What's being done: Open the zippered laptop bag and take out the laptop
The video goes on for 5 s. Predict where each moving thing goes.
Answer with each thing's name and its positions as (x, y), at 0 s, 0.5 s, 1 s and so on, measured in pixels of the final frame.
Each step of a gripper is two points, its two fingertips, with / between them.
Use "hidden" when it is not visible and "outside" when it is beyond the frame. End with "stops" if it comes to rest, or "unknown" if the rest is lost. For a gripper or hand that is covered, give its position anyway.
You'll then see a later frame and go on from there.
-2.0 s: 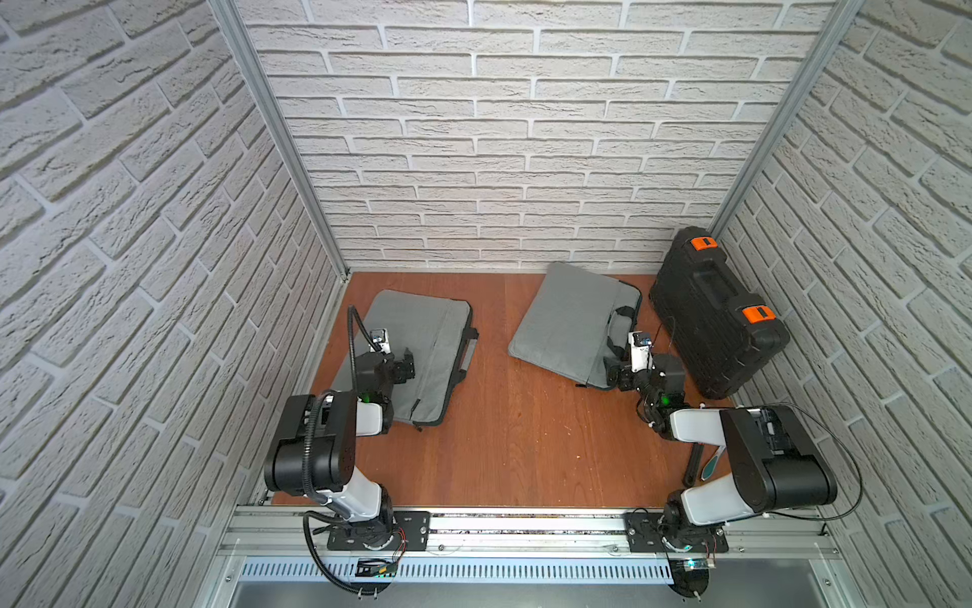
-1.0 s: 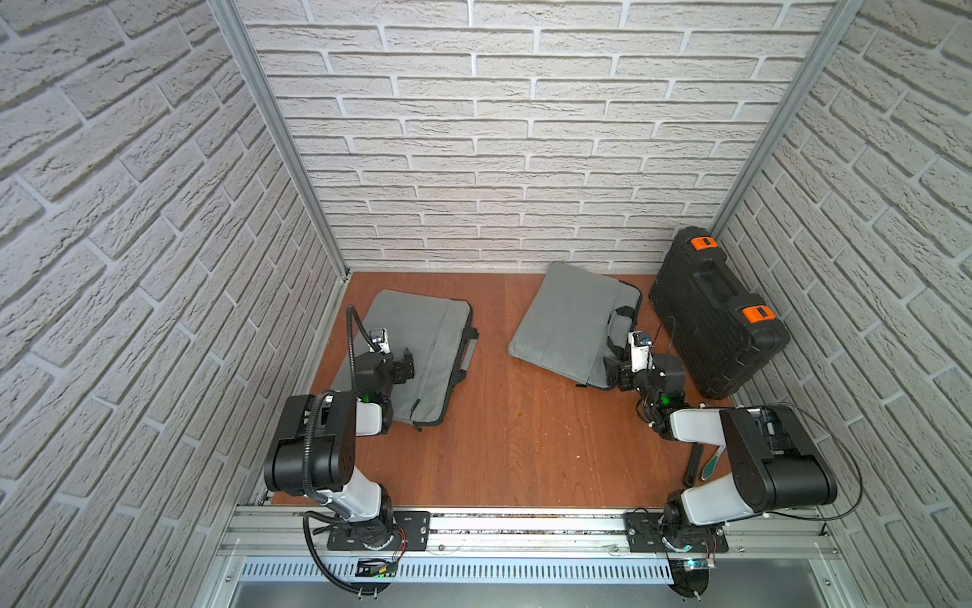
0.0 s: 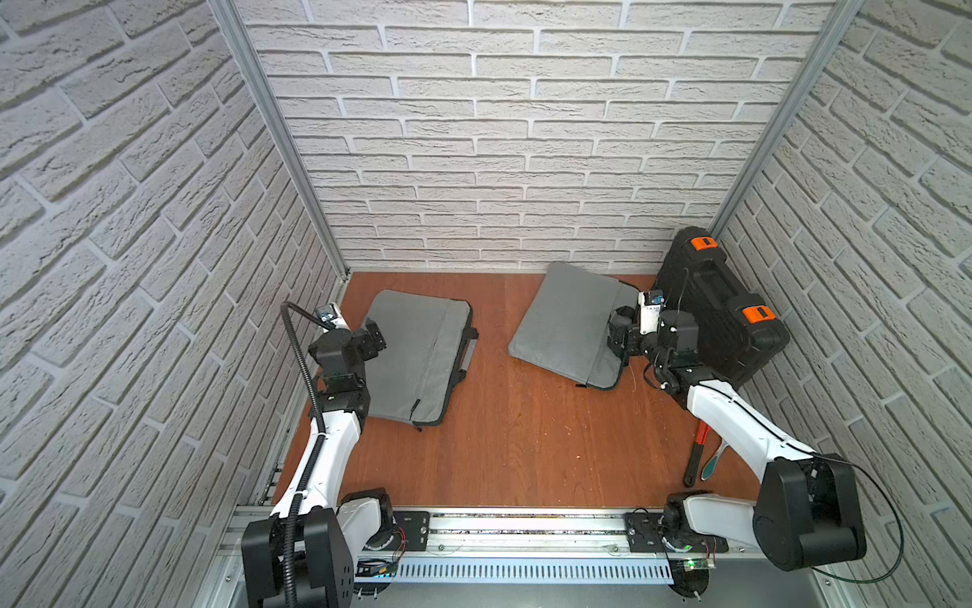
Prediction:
robot's left gripper: (327, 336)/(367, 321) (308, 371)/(342, 346) (324, 388)/(355, 363) (344, 391)/(371, 368) (383, 389)/(404, 373) (368, 398)/(395, 373) (356, 427)/(378, 397) (359, 425)/(380, 396) (357, 427)/(378, 399) (375, 424)/(393, 401) (412, 431)/(428, 409)
robot's right gripper: (609, 325)/(645, 322) (568, 341)/(603, 338) (527, 365)/(559, 360) (509, 378)/(537, 373) (489, 394)/(505, 391) (478, 405)/(491, 399) (467, 415)/(481, 408) (456, 408)/(472, 402) (463, 399)/(469, 397) (466, 404)/(467, 403) (459, 433)/(460, 432)

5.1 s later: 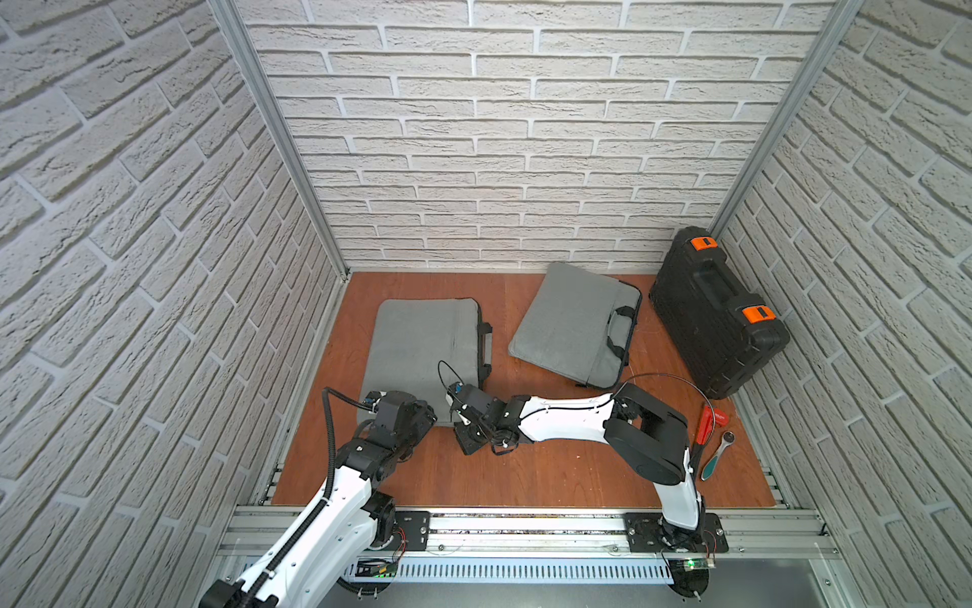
robot's left gripper: (415, 430)/(431, 410) (427, 432)/(436, 420) (427, 426)/(429, 423) (424, 427)/(425, 424) (417, 428)/(418, 426) (414, 429)/(416, 426) (403, 436)/(412, 421) (423, 439)/(440, 418) (446, 430)/(463, 414) (450, 427)/(455, 421) (445, 426)/(447, 423)
robot's right gripper: (459, 437)/(460, 436) (456, 444)/(457, 444) (458, 441)/(459, 440) (465, 441)/(466, 440) (472, 437)/(473, 436) (475, 430)/(476, 429) (481, 423)/(482, 423) (482, 426)/(483, 426) stops

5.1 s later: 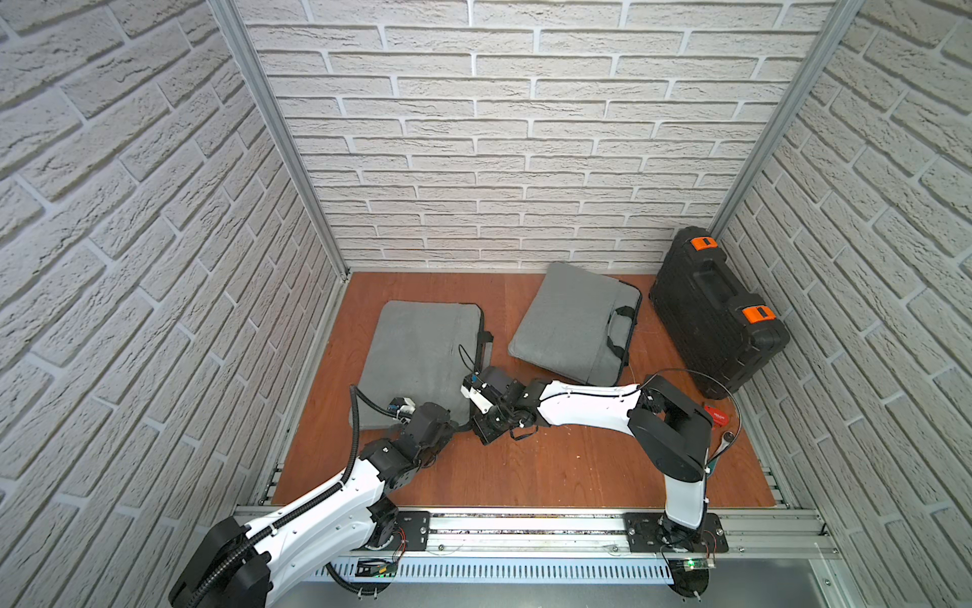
grey zippered laptop bag: (421, 366) (419, 366) (417, 366) (415, 365) (413, 364) (407, 358) (407, 351) stops
robot's left gripper: (443, 427)/(445, 424) (437, 430)/(439, 427) (434, 429)/(437, 426) (429, 432)/(431, 429) (420, 433)/(426, 426) (400, 431)/(411, 417) (399, 414)/(409, 401) (395, 417)/(405, 403) (394, 419)/(404, 405) stops
robot's right gripper: (475, 431)/(476, 430) (472, 433)/(473, 432) (471, 429)/(472, 428) (477, 433)/(479, 431) (472, 437)/(479, 428) (459, 434)/(465, 424) (438, 435)/(445, 423) (434, 423)/(441, 415) (426, 423)/(432, 417) stops

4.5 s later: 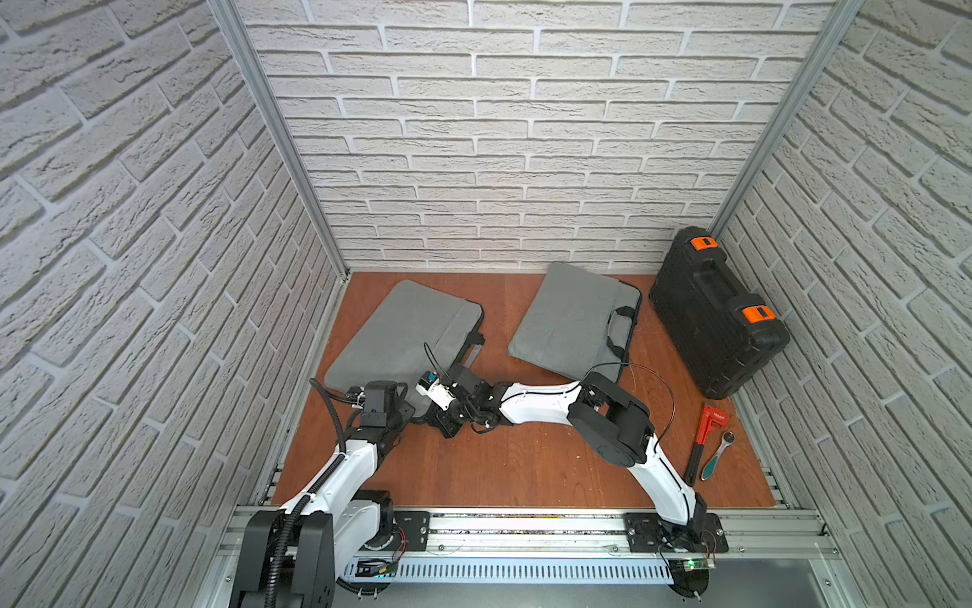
robot's left gripper: (396, 417)/(403, 406) (398, 413)/(400, 409) (400, 413)/(402, 409) (393, 429)/(407, 405) (411, 438)/(427, 412) (424, 422)/(436, 404) (425, 419)/(429, 413) (424, 417)/(426, 415) (419, 419)/(420, 417) stops

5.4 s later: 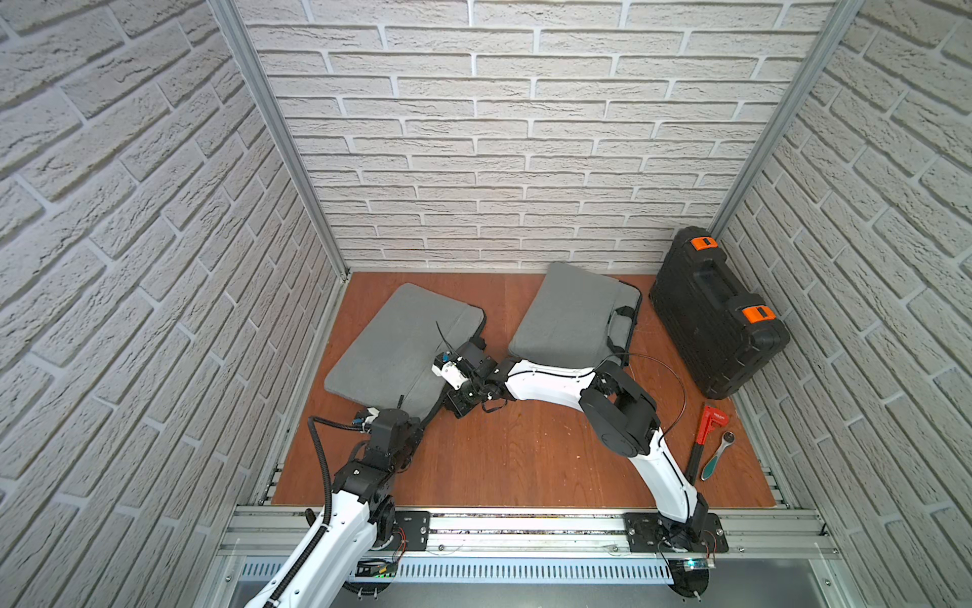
robot's left gripper: (415, 427)/(416, 425) (410, 430)/(411, 428) (405, 434)/(406, 432) (399, 437)/(400, 435) (392, 440)/(393, 438) (380, 444)/(381, 442) (365, 446)/(366, 444) (357, 446)/(358, 443) (349, 434)/(358, 415) (361, 431)/(377, 398) (420, 431)/(444, 408)
robot's right gripper: (448, 404)/(449, 404) (455, 393)/(456, 393) (467, 380)/(468, 380) (475, 376)/(476, 375) (479, 373)/(480, 373) (487, 369)/(488, 369) (492, 368)/(493, 367) (496, 373)/(497, 373) (502, 388)/(503, 387) (499, 394)/(500, 393) (485, 419)/(485, 419)

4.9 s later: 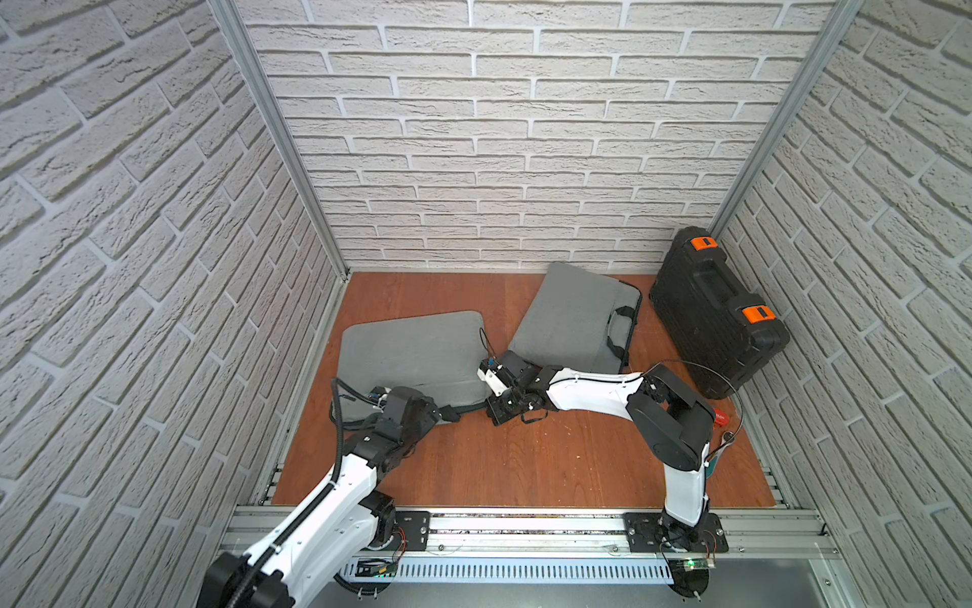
robot's left gripper: (411, 431)/(434, 406) (436, 429)/(457, 409) (444, 421)/(456, 407) (447, 416)/(450, 412) (436, 434)/(454, 412) (451, 433)/(465, 415) (453, 421)/(456, 418) (450, 419)/(451, 417) (441, 424)/(443, 422) (443, 430)/(460, 409) (458, 430)/(475, 410)

